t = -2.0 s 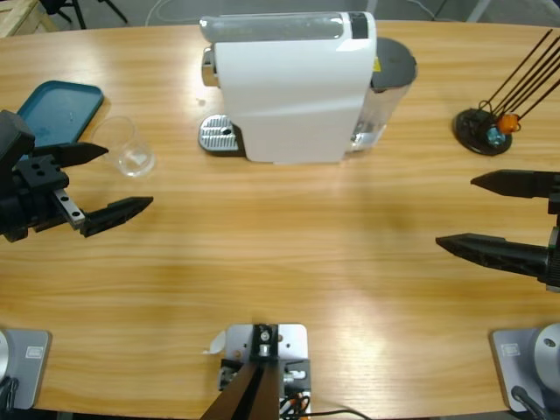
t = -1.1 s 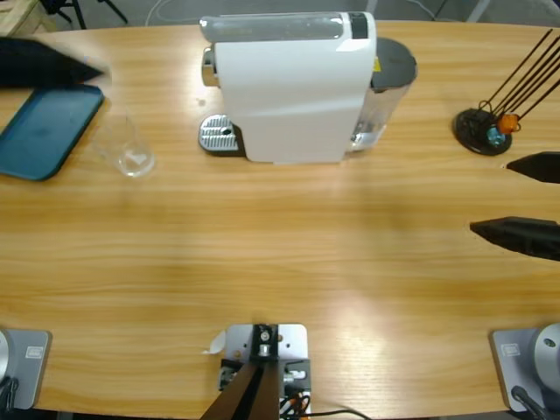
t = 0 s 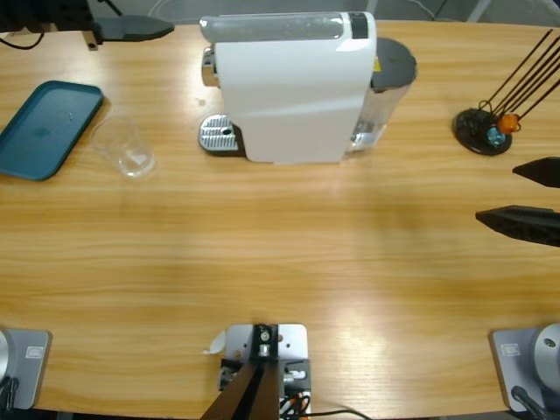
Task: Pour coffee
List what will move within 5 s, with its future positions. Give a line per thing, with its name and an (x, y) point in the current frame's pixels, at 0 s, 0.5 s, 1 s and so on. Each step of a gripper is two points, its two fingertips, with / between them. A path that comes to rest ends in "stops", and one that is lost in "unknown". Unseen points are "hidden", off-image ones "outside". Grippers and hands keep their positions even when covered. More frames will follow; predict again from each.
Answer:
chrome coffee machine lever: (272, 28) (272, 28) (272, 28) (273, 28) (296, 22) (340, 12) stops
robot's left gripper: (149, 27)/outside (170, 37)/outside (179, 30)/outside (189, 14)/(189, 14) (194, 14)/(194, 14) outside outside outside/(26, 96) outside/(49, 146) (17, 124)/(66, 154) (20, 125)/(69, 155)
robot's right gripper: (508, 218)/(540, 175) (508, 218)/(540, 175) (508, 218)/(539, 176) (507, 216)/(539, 174) (505, 215)/(537, 174) (504, 215)/(535, 174) (502, 212)/(543, 167) (519, 162)/outside (530, 114)/outside (508, 118)/(552, 125) (508, 117)/(545, 124)

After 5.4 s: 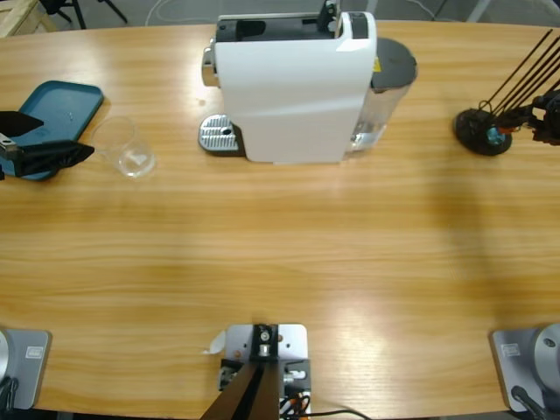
orange coffee capsule: (508, 123) (508, 123) (508, 123) (508, 122) (508, 123) (508, 123) (508, 123) (508, 122) (508, 121) (521, 111) hidden
robot's right gripper: (506, 121)/(542, 129) (498, 119)/(532, 127) (505, 125)/(519, 129) (511, 130)/(516, 132) (493, 128)/(534, 139) (508, 121)/(543, 131) (503, 119)/(535, 128) (515, 123)/(515, 123) (513, 125)/(513, 125) (538, 111)/(538, 111) outside

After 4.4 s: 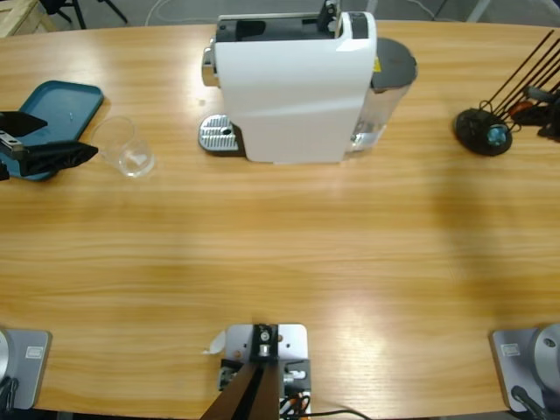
orange coffee capsule: (521, 111) hidden hidden (470, 3) (223, 35) (205, 10) (223, 16) (232, 19) (237, 21) hidden hidden
robot's left gripper: (25, 125)/(74, 155) (25, 125)/(74, 155) (27, 125)/(76, 154) (40, 119)/(88, 152) (49, 121)/(93, 157) (51, 122)/(95, 158) stops
robot's right gripper: (531, 118)/(531, 118) outside outside outside (254, 14)/(254, 14) outside (238, 2)/(238, 2) (249, 1)/(249, 1) (255, 7)/(255, 7) (247, 42)/outside outside

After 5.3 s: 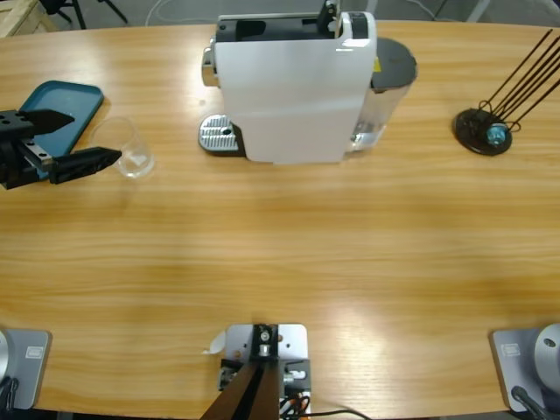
clear glass cup: (123, 146) (123, 146) (123, 146) (123, 146) (123, 146) (123, 146) (123, 146) (123, 146) (123, 146) (121, 146) (134, 140)
chrome coffee machine lever: (339, 12) (339, 12) (338, 12) (325, 10) (300, 11) (271, 15) (270, 24) stops
robot's left gripper: (54, 123)/(98, 159) (54, 123)/(98, 159) (55, 124)/(99, 160) (57, 125)/(100, 161) (57, 125)/(100, 161) (57, 125)/(100, 161) (57, 125)/(102, 162) (32, 104)/(84, 131) (56, 138)/(105, 156) (79, 140)/(128, 154) (104, 142)/(132, 149)
robot's right gripper: outside outside outside outside outside outside (221, 26)/(221, 26) (216, 61)/(283, 18) (353, 133)/(412, 76) (350, 133)/(409, 76) (346, 139)/(405, 84)

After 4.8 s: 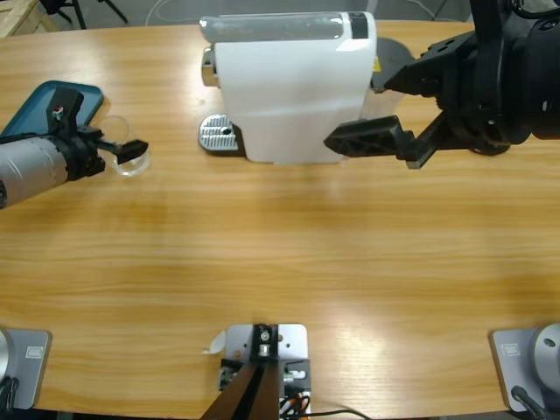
clear glass cup: (118, 145) (157, 132) (188, 120) (207, 113) (208, 116) stops
robot's left gripper: (100, 139)/(131, 147) (145, 128)/(161, 137) (185, 107)/(199, 117) (191, 96)/(225, 120) (190, 106)/(224, 131) (170, 131)/(203, 161) (67, 107)/(112, 141) (5, 120)/(60, 142) outside/(50, 138) stops
robot's right gripper: (346, 138)/(405, 83) (349, 146)/(406, 92) (382, 181)/(434, 125) (388, 182)/(440, 127) (390, 183)/(442, 127) (390, 188)/(441, 134) (496, 129)/(496, 129) (477, 21)/(477, 21) outside outside outside

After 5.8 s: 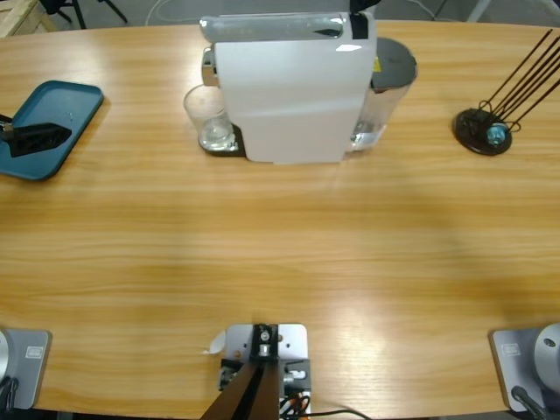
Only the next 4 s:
robot's left gripper: outside/(51, 137) outside/(52, 137) outside/(52, 137) outside/(52, 137) outside/(53, 133) (17, 109)/(69, 128) (47, 132)/(91, 161) (57, 136)/(99, 169) (60, 137)/(100, 170)
robot's right gripper: outside outside outside outside (479, 38)/outside (520, 193)/outside (516, 194)/outside (513, 198)/outside (512, 197)/outside

